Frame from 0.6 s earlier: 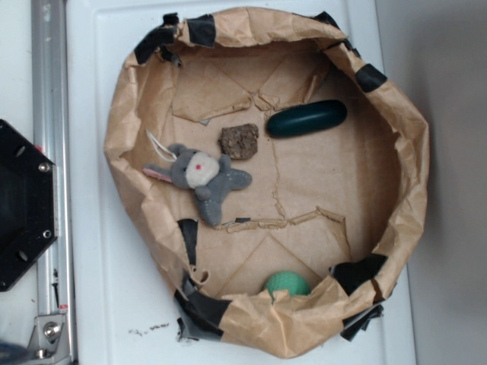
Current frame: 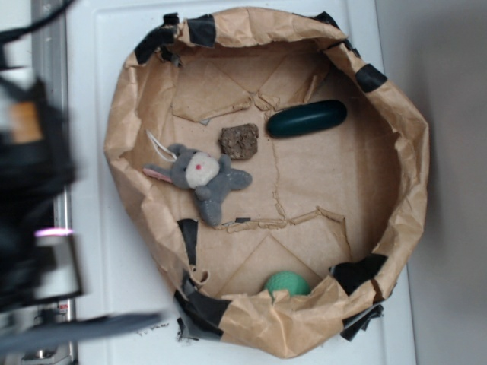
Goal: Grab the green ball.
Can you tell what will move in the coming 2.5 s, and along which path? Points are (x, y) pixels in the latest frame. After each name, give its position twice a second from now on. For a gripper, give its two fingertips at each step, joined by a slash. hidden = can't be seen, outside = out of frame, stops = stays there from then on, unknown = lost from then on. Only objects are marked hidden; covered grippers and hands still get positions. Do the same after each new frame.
green ball: (287, 293) (287, 293) (287, 293) (287, 295) (282, 305) (274, 307)
black robot gripper: (44, 156)/(53, 232) (217, 181)/(257, 243) (249, 207)/(296, 249) (264, 251)/(312, 273) (263, 300)/(298, 306) (256, 300)/(292, 312)

